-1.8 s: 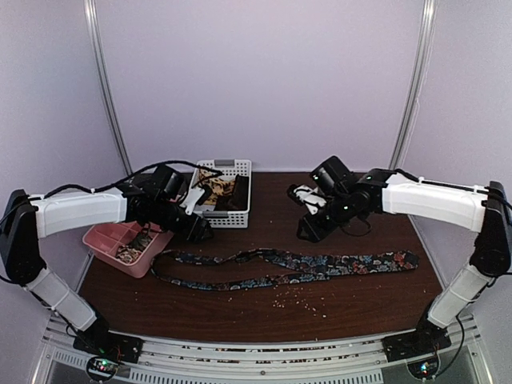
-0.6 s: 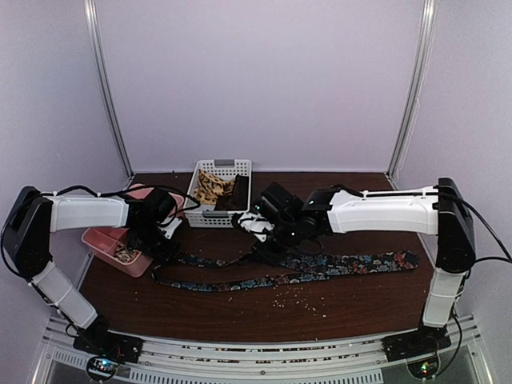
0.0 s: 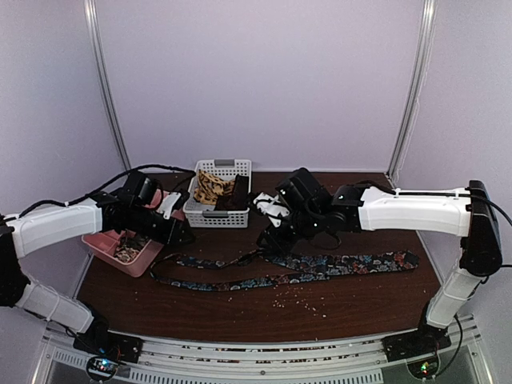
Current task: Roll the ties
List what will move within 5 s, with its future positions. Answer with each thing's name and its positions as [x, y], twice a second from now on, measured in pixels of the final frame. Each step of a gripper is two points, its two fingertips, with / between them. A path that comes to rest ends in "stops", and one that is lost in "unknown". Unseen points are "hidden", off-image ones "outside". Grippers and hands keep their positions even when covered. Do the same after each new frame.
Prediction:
robot's left gripper: [186, 238]/[195, 240] [180, 263]/[191, 273] [193, 262]/[200, 274] [215, 261]/[216, 261] [228, 244]/[228, 244] [233, 238]/[233, 238] [236, 233]/[236, 233] [193, 214]/[203, 224] [201, 233]/[220, 255] [209, 225]/[224, 243] [196, 236]/[197, 237]
robot's right gripper: [258, 243]/[265, 235] [270, 240]/[277, 233] [280, 239]/[287, 233] [282, 234]/[289, 229] [269, 234]/[277, 227] [240, 237]/[247, 227] [246, 233]/[246, 233] [247, 232]/[247, 232] [251, 225]/[251, 225] stops

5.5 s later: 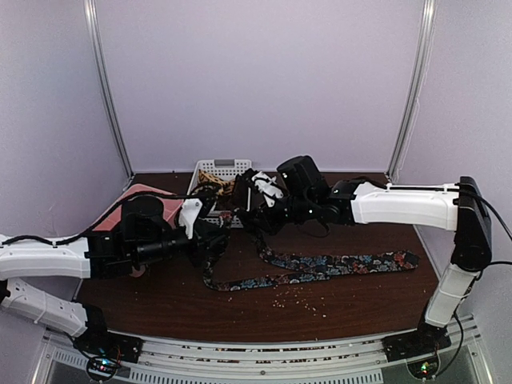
dark floral tie: [304, 261] [285, 261] [278, 263] [278, 264] [278, 264] [278, 264] [278, 264] [278, 264] [280, 255] [287, 236] [292, 251]
robot's left gripper: [227, 230]/[228, 231] [171, 214]/[172, 214] [158, 237]/[160, 236] [131, 222]/[150, 218] [252, 221]/[263, 235] [290, 265]/[296, 281] [289, 273]/[295, 290] [292, 278]/[294, 283] [295, 230]/[295, 231] [261, 132]/[262, 134] [287, 211]/[287, 212]
robot's right gripper: [247, 219]/[252, 215] [273, 230]/[282, 221] [289, 257]/[293, 252] [322, 244]/[329, 240] [343, 234]/[350, 233] [348, 235]/[354, 236] [349, 235]/[355, 236] [348, 236]/[355, 236] [349, 235]/[355, 236] [348, 234]/[354, 235] [353, 232]/[359, 233]

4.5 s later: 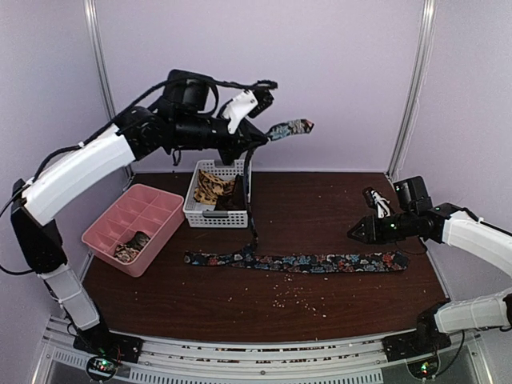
dark floral tie: [288, 238] [292, 252] [294, 260] [294, 261] [294, 261] [292, 259] [289, 258] stops
robot's left gripper: [265, 140]/[265, 142] [290, 218]/[290, 219] [298, 260]/[298, 261] [297, 271]/[297, 272] [301, 267]/[301, 268] [292, 268]/[292, 269] [293, 269]/[293, 270] [288, 257]/[290, 268] [303, 252]/[305, 265] [301, 267]/[302, 269] [297, 268]/[298, 278]
robot's right gripper: [348, 234]/[354, 235] [353, 233]/[359, 234] [354, 248]/[359, 249] stops

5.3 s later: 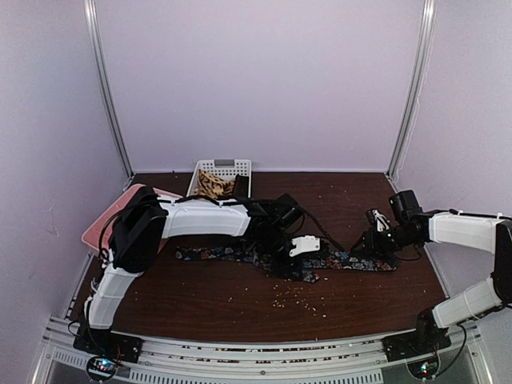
robot's left gripper: [301, 268]/[301, 280] [301, 278]/[301, 279] [302, 260]/[302, 261] [300, 260]/[300, 261] [308, 259]/[308, 260] [312, 262]/[312, 263] [317, 259]/[318, 260] [318, 258]/[319, 260] [276, 224]/[283, 238] [255, 238]/[263, 249] [251, 243]/[254, 248]
robot's right gripper: [351, 250]/[357, 253] [352, 250]/[357, 252] [352, 249]/[357, 252] [351, 251]/[355, 254] [349, 252]/[354, 254] [347, 254]/[351, 256] [334, 257]/[338, 260] [330, 254]/[330, 255] [351, 249]/[351, 249] [369, 252]/[369, 252] [374, 250]/[374, 250]

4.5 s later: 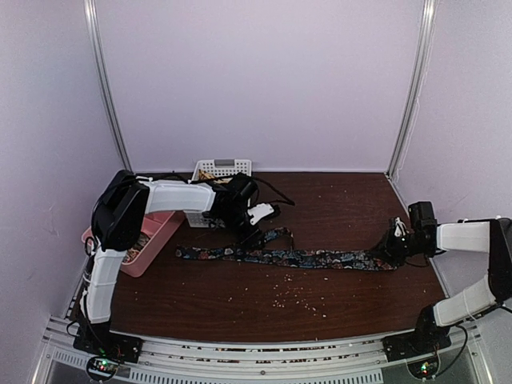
dark floral tie: [288, 256] [288, 256] [288, 256] [287, 257] [285, 257] [285, 258] [285, 258] [285, 258] [285, 258] [310, 260] [340, 263]
robot's left gripper: [256, 237]/[263, 248] [251, 242]/[254, 248] [252, 237]/[259, 247] [245, 242]/[246, 243] [223, 254]/[223, 255] [216, 227]/[221, 250] [178, 156]/[205, 175] [187, 184]/[213, 198] [188, 186]/[215, 200] [188, 186]/[214, 199] [212, 201]/[230, 219]
robot's right gripper: [370, 251]/[370, 251] [374, 250]/[374, 250] [374, 250]/[374, 250] [374, 251]/[374, 251] [374, 255]/[374, 255] [376, 228]/[390, 238] [363, 170]/[382, 182] [276, 232]/[296, 245] [270, 249]/[293, 261] [305, 251]/[327, 265] [362, 254]/[383, 270]

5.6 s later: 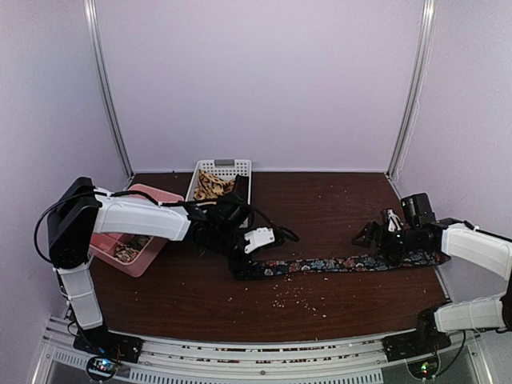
robot's left gripper: [258, 252]/[263, 277] [262, 248]/[267, 273] [266, 265]/[267, 279] [260, 269]/[261, 270] [250, 263]/[251, 267] [253, 256]/[255, 273] [253, 247]/[257, 269] [250, 237]/[258, 266] [268, 245]/[275, 268] [266, 256]/[271, 280] [295, 240]/[300, 264]
robot's right gripper: [352, 241]/[371, 255] [336, 258]/[360, 268] [340, 255]/[364, 265] [352, 255]/[375, 265] [356, 256]/[380, 266] [354, 252]/[377, 264] [338, 254]/[361, 265] [360, 254]/[384, 268] [371, 244]/[393, 259] [325, 220]/[348, 219] [342, 223]/[365, 226]

